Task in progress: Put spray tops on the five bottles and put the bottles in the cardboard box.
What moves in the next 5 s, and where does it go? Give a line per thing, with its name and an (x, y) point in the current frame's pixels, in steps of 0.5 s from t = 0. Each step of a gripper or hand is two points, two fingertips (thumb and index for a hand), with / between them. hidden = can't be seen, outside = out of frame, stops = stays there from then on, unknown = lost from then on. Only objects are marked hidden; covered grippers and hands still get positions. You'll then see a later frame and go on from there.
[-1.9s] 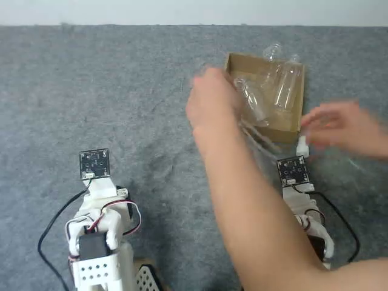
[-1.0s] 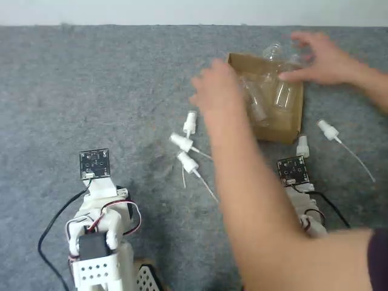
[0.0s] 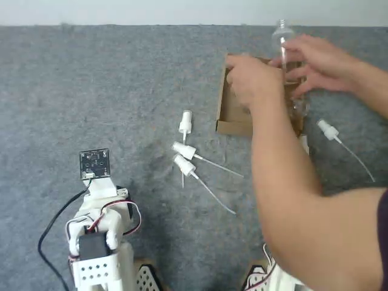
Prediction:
clear plastic bottle: (270, 79) (270, 79) (273, 79) (310, 129) (347, 180) (350, 181) stops
clear plastic bottle: (287, 53) (339, 143) (319, 162) (319, 163) stops
white spray top with tube: (339, 141) (339, 141) (342, 140) (336, 142) (330, 144) stops
hand on the left: (261, 76)/(228, 59) (229, 142)/(206, 121) (221, 145)/(197, 129) outside outside outside outside outside outside outside outside
hand on the right: (284, 45)/(270, 63) (338, 132)/(348, 143) (265, 79)/(279, 54) (315, 134)/(325, 106) (366, 189)/(370, 158) outside outside outside outside outside outside

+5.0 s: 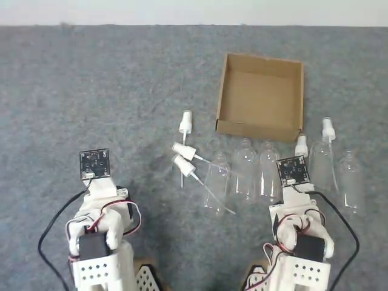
right gripper: (285, 186)/(291, 184) (285, 186)/(291, 184) (285, 186)/(291, 184) (285, 186)/(291, 184) (285, 186)/(291, 184) (285, 186)/(291, 184) (285, 185)/(291, 184) (285, 185)/(291, 184) (286, 178)/(292, 176) (318, 166)/(325, 166) (347, 165)/(365, 164)

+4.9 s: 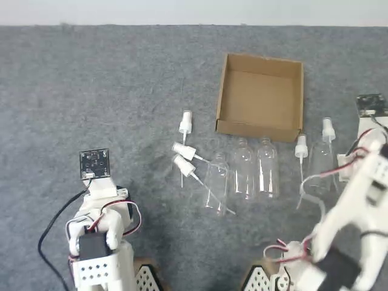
white spray top with tube: (185, 137) (185, 137) (185, 137) (185, 137) (185, 137) (185, 137) (179, 137) hidden (142, 130) (142, 154) (142, 172)
left gripper: (103, 176)/(109, 176) (103, 176)/(109, 176) (107, 174)/(113, 175) (113, 163)/(119, 165) (144, 132)/(155, 136) (168, 117)/(186, 121) (175, 119)/(188, 122) (171, 89)/(181, 92) (150, 102)/(161, 105) (141, 135)/(152, 138) (142, 152)/(153, 156)
right gripper: (348, 164)/(365, 162) (342, 172)/(367, 170) (338, 176)/(366, 172) (336, 181)/(365, 176) (337, 185)/(365, 180) (338, 187)/(365, 182) (338, 187)/(364, 182) (338, 187)/(364, 182) (340, 188)/(364, 183) stops

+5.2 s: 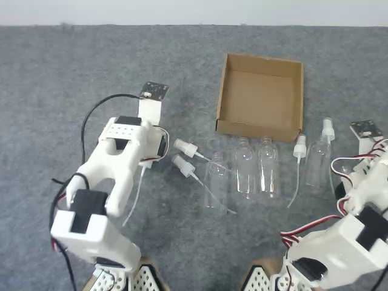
clear plastic bottle: (348, 181) (348, 181) (348, 181) hidden hidden hidden hidden hidden hidden hidden (181, 172)
white spray top with tube: (142, 173) (142, 173) (142, 173) (140, 170) (138, 168) (137, 166) hidden hidden (119, 133) (115, 93) (121, 83)
left gripper: (142, 154)/(153, 157) (142, 154)/(153, 157) (142, 154)/(153, 157) (140, 152)/(151, 155) (138, 150)/(149, 153) (132, 149)/(143, 152) (125, 149)/(136, 151) (122, 140)/(133, 142) (109, 101)/(124, 100) (97, 57)/(115, 52) (103, 49)/(119, 42)
right gripper: (338, 190)/(361, 186) (340, 189)/(362, 185) (342, 188)/(363, 184) (343, 185)/(364, 181) (344, 182)/(364, 179) (340, 179)/(361, 174) (332, 174)/(354, 168) (325, 160)/(347, 155) (271, 149)/(292, 141) (192, 165)/(210, 150) (164, 170)/(182, 153)

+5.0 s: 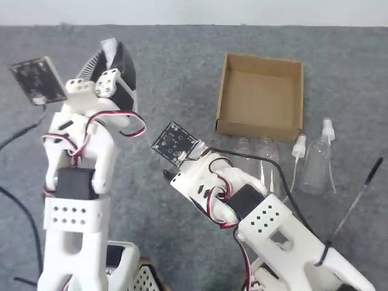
clear plastic bottle: (181, 172) (181, 172) (181, 172) (181, 172) (182, 164) (183, 154) (181, 149) (182, 151) (191, 141) (200, 131) (187, 126)
white spray top with tube: (121, 83) (124, 84) (131, 86) (142, 101) (154, 114) (166, 125) (166, 127) (168, 130) (180, 117) (192, 103) (177, 99)
left gripper: (103, 49)/(119, 42) (106, 49)/(122, 42) (113, 52)/(129, 46) (125, 68)/(141, 63) (135, 82)/(152, 78) (145, 95)/(163, 91) (116, 70)/(135, 67) (149, 84)/(160, 84) (138, 96)/(154, 95) (128, 109)/(148, 106) (136, 123)/(163, 130)
right gripper: (164, 170)/(182, 153) (164, 170)/(182, 153) (164, 170)/(182, 153) (164, 170)/(182, 153) (163, 163)/(183, 146) (162, 155)/(186, 137) (159, 149)/(183, 133) (160, 152)/(184, 135) (171, 137)/(196, 124) (181, 122)/(207, 113) (168, 119)/(194, 108)

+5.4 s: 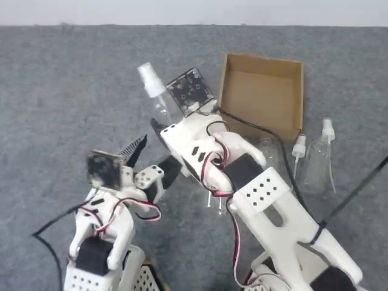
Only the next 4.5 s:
clear plastic bottle: (172, 123) (173, 127) (190, 132) (191, 127) (202, 111) (220, 88) (235, 70) (242, 67) (242, 72) (242, 72)
white spray top with tube: (160, 97) (161, 102) (181, 104) (183, 97) (196, 83) (219, 64) (238, 49) (245, 47) (245, 52) (245, 52)
left gripper: (146, 135)/(179, 153) (147, 134)/(181, 152) (150, 132)/(187, 149) (149, 133)/(189, 148) (148, 134)/(187, 146) (147, 135)/(184, 144) (140, 133)/(164, 138) (131, 131)/(135, 132) stops
right gripper: (152, 119)/(178, 106) (155, 125)/(181, 112) (170, 124)/(198, 114) (170, 116)/(199, 108) (182, 99)/(210, 93) (202, 75)/(230, 71) (220, 56)/(247, 55) (231, 55)/(254, 56) (232, 62)/(253, 62) (232, 62)/(253, 62)

